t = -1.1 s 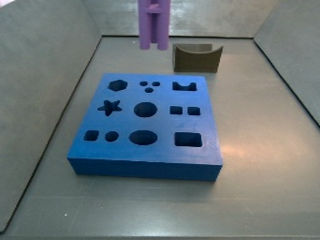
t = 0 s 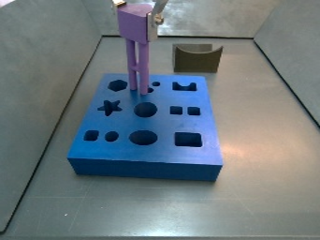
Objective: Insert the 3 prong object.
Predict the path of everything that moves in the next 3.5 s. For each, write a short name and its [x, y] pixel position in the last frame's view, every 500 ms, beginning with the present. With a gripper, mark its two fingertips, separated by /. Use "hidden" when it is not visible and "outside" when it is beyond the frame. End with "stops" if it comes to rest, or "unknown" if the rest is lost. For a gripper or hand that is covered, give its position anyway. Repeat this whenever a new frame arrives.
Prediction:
purple three-prong peg: [137, 44] [141, 44] [145, 44] [149, 43] [152, 43] [150, 43] [148, 48] [147, 54]
robot gripper: [153, 39]/[122, 31] [150, 40]/[133, 30] [147, 41]/[143, 29] [149, 40]/[148, 28] [154, 39]/[150, 28] [152, 39]/[147, 28] [151, 44]/[145, 33] [150, 50]/[143, 38]

